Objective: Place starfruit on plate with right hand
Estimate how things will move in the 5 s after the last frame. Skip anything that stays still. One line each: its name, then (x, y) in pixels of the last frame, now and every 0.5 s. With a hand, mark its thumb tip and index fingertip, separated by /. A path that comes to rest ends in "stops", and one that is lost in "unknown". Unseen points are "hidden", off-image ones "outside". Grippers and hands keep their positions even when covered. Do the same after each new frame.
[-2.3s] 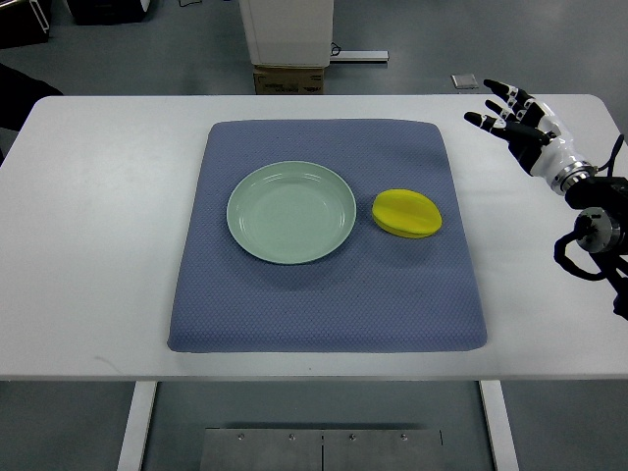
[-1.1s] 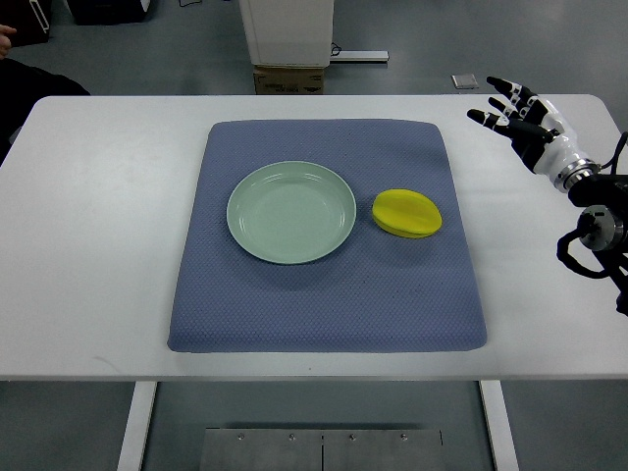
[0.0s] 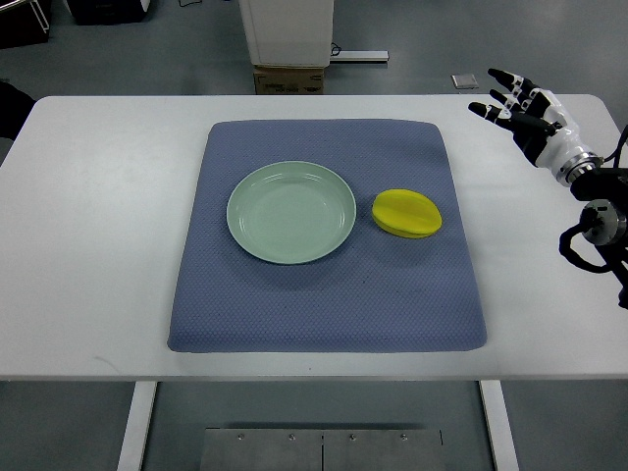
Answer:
yellow starfruit: (406, 213) (406, 213) (406, 213) (406, 213) (406, 213) (406, 213) (407, 212) (408, 212) (411, 210) (410, 199) (381, 185)
five-fingered robot hand: (469, 106)/(489, 72) (460, 119)/(476, 78) (434, 149)/(440, 96) (411, 180)/(401, 124) (400, 205)/(380, 151) (393, 224)/(367, 172) (399, 232)/(375, 182) (404, 238)/(380, 189) (407, 238)/(382, 191) (406, 224)/(382, 181) (377, 210)/(351, 168)

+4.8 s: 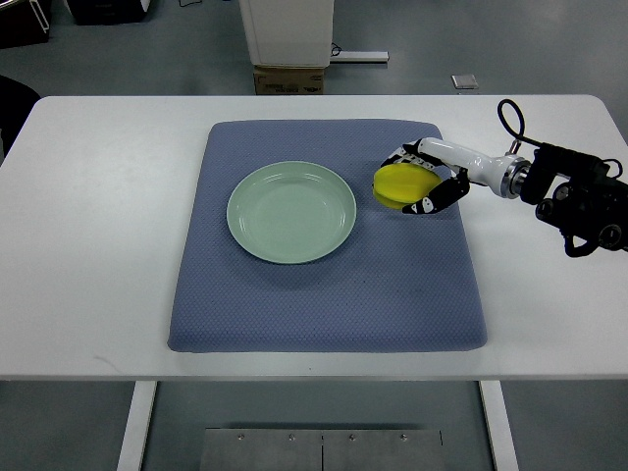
yellow starfruit: (408, 186) (341, 183) (287, 183) (289, 195) (291, 208) (291, 218) (286, 225) stops
five-fingered robot hand: (403, 210)/(379, 170) (338, 209)/(308, 166) (286, 210)/(253, 165) (287, 221)/(258, 178) (289, 232)/(263, 190) (291, 240)/(268, 196) (296, 242)/(273, 194) (323, 219)/(308, 170) (366, 180)/(363, 132) (408, 141)/(417, 95) (445, 113)/(470, 80)

